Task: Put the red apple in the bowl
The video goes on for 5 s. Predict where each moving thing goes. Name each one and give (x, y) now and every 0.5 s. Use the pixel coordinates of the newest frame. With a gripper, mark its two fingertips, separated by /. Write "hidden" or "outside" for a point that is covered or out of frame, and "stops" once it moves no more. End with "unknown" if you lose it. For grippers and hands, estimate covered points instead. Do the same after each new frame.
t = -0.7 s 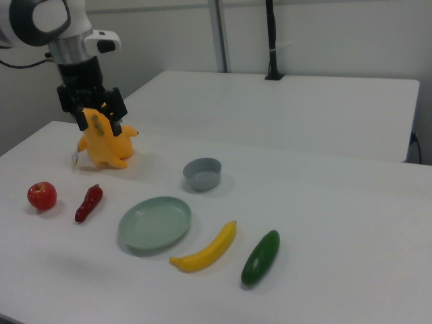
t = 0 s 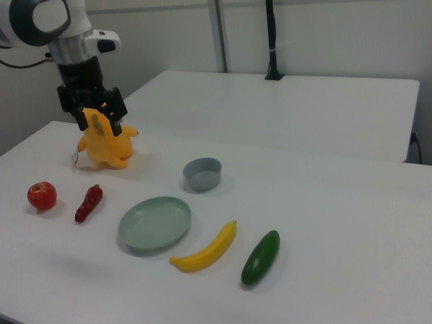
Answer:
gripper: (118, 133)/(88, 129) (117, 135)/(87, 130) (102, 146)/(71, 142) (78, 149)/(46, 145) (44, 145)/(14, 140) (37, 151)/(10, 144) (46, 170)/(22, 164) (51, 187)/(28, 182) (55, 196)/(34, 191) (56, 200)/(36, 196) (57, 198)/(37, 195)

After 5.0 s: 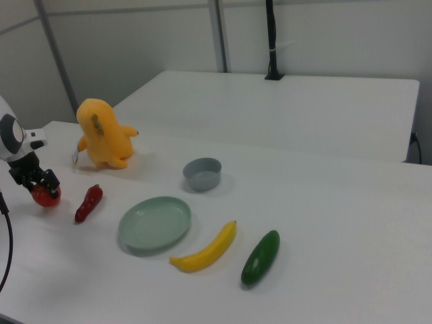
red apple: (47, 193) (64, 158) (82, 123) (116, 129) (151, 134) (186, 140) (193, 154) (199, 166) (201, 168) stops
gripper: (57, 196)/(37, 193) (65, 159)/(46, 154) (96, 126)/(73, 121) (140, 127)/(114, 124) (173, 126)/(148, 124) (199, 143)/(176, 141) (208, 160)/(186, 158) (212, 167)/(190, 165) (212, 165)/(188, 164) (212, 158)/(187, 157) (195, 126)/(167, 123)

